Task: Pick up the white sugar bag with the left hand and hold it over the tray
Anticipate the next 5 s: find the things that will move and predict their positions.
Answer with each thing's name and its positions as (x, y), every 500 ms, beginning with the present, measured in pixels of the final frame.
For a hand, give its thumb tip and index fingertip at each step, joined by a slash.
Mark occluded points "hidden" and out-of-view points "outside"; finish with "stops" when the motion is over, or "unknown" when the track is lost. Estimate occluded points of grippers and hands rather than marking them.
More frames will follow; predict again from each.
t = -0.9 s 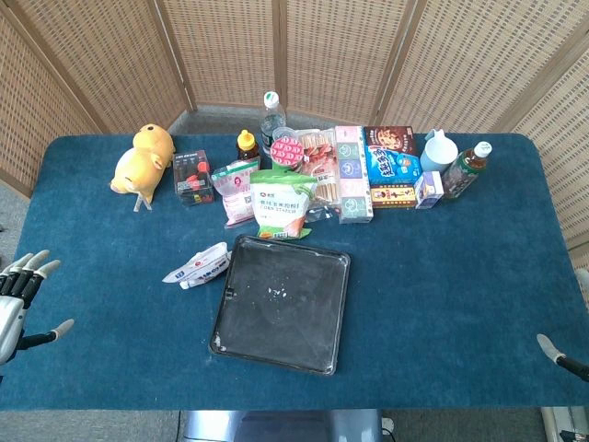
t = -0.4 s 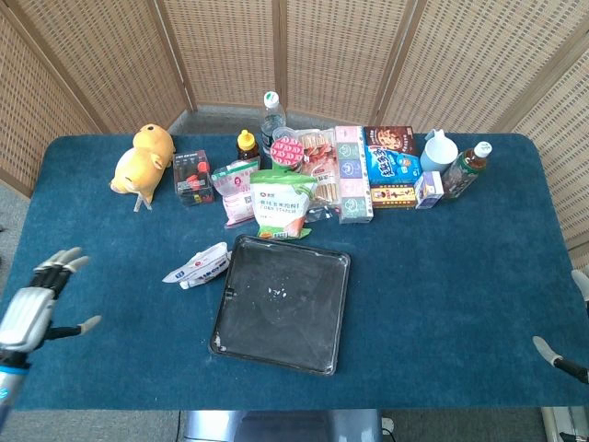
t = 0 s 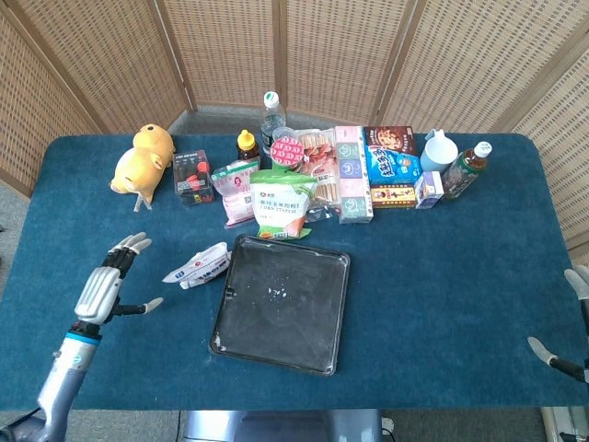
white sugar bag: (201, 266) (201, 266) (201, 266) (202, 267) (204, 263) (193, 263) (196, 276) (224, 274) (238, 275) (239, 276) (216, 261)
left robot hand: (162, 299)/(151, 241) (185, 295)/(174, 239) (197, 292)/(187, 239) (204, 285)/(198, 239) (205, 278)/(204, 245) (186, 275)/(190, 243) (179, 273)/(188, 249) (204, 266)/(211, 251) (218, 264)/(227, 256) (216, 264)/(224, 251) (197, 268)/(199, 237)
right robot hand: (528, 338)/(565, 271) (536, 337)/(576, 270) (541, 336)/(585, 271) (544, 335)/(587, 271) (549, 335)/(587, 271) (546, 336)/(587, 271) (545, 336)/(587, 271) (547, 335)/(587, 271) (549, 335)/(587, 271) (548, 336)/(587, 270) (539, 334)/(587, 269)

